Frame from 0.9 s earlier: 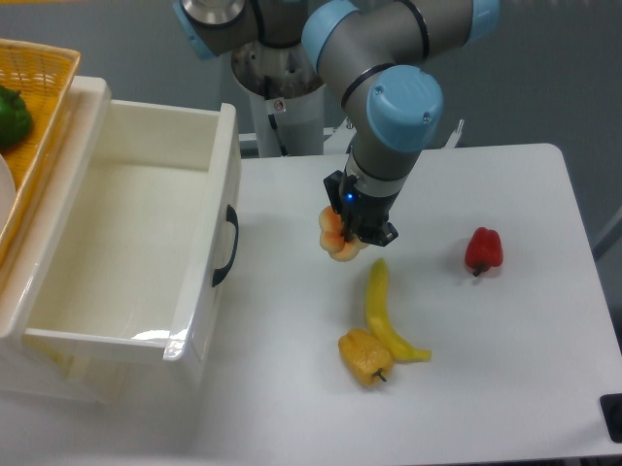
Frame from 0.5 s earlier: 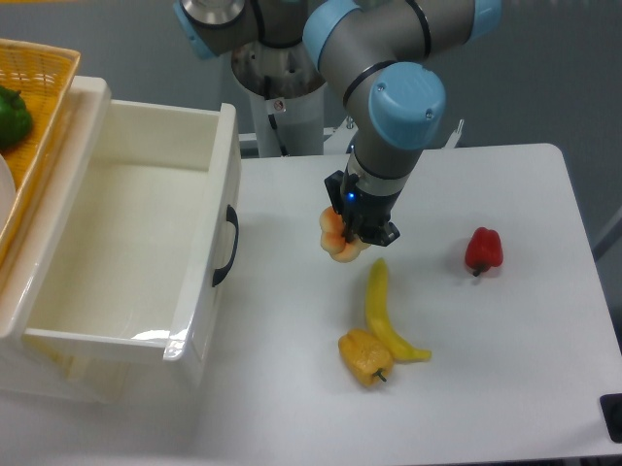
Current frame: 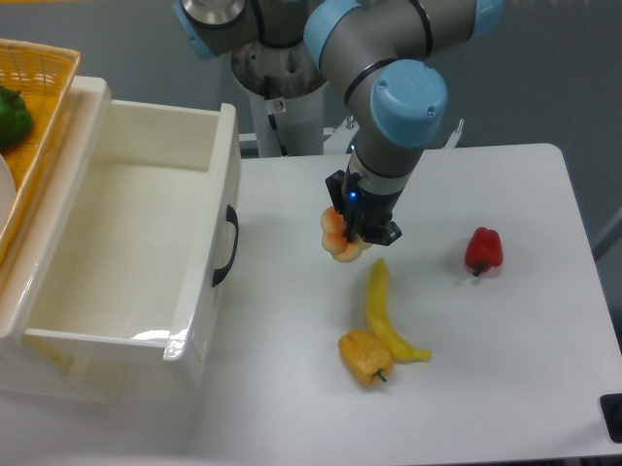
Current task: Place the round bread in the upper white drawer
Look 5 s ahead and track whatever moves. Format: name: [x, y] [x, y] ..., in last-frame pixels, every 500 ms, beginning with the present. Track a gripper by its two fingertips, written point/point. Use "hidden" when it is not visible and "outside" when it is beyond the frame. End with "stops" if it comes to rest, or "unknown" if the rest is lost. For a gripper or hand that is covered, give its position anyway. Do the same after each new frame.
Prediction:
round bread roll: [346, 234] [346, 235] [341, 232] [322, 212] [286, 194] [235, 177] [186, 169] [157, 189] [139, 262] stops
gripper: [349, 234]/[349, 234] [349, 236]/[349, 236] [345, 234]/[345, 234] [328, 213]/[328, 213] [295, 197]/[295, 197] [251, 178]/[251, 178] [188, 169]/[187, 168] [153, 184]/[143, 176] [153, 203]/[118, 171] [162, 203]/[113, 157] [246, 205]/[194, 169]

